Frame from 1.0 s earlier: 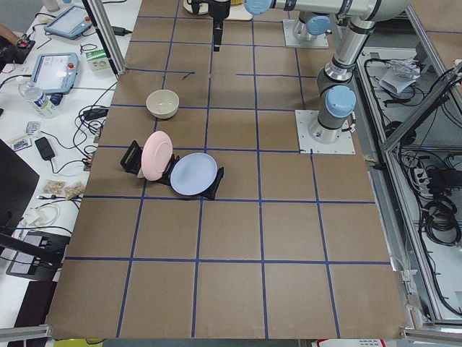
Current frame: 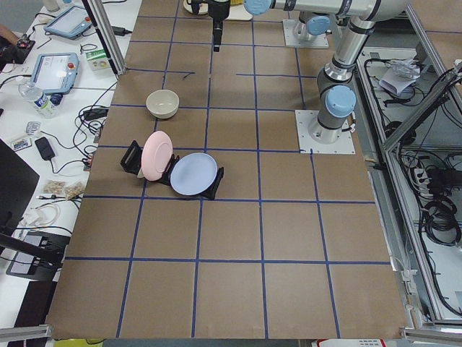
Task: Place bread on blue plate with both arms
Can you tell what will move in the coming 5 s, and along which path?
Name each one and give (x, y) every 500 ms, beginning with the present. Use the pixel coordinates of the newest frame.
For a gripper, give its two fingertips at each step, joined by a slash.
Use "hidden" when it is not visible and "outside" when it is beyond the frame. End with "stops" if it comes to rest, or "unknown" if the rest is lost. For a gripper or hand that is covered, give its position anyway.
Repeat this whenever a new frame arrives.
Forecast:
blue plate: (193, 173) (193, 173) (193, 173) (193, 173) (193, 173) (193, 173) (194, 173) (201, 142) (208, 113) (205, 91) (202, 68)
right gripper: (217, 51)/(217, 48) (218, 71)/(218, 66) (217, 109)/(219, 103) (215, 156)/(219, 151) (212, 169)/(216, 165) (210, 182)/(212, 178) (207, 194)/(209, 190) (211, 164)/(213, 161) (215, 135)/(217, 132) (215, 107)/(217, 104) (214, 79)/(216, 76)

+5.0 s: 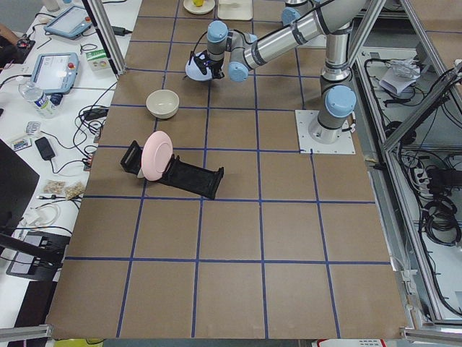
blue plate: (201, 67) (206, 68) (210, 69) stops
yellow ridged bread: hidden hidden hidden hidden hidden (215, 55) (214, 61) (212, 65) stops
right gripper: (214, 77)/(216, 74) (216, 72)/(217, 69) (217, 67)/(218, 63) (217, 61)/(218, 57) (217, 56)/(217, 52) stops
left gripper: outside outside outside outside outside (213, 51)/(218, 55) (208, 53)/(216, 53) (204, 55)/(215, 52) outside outside outside

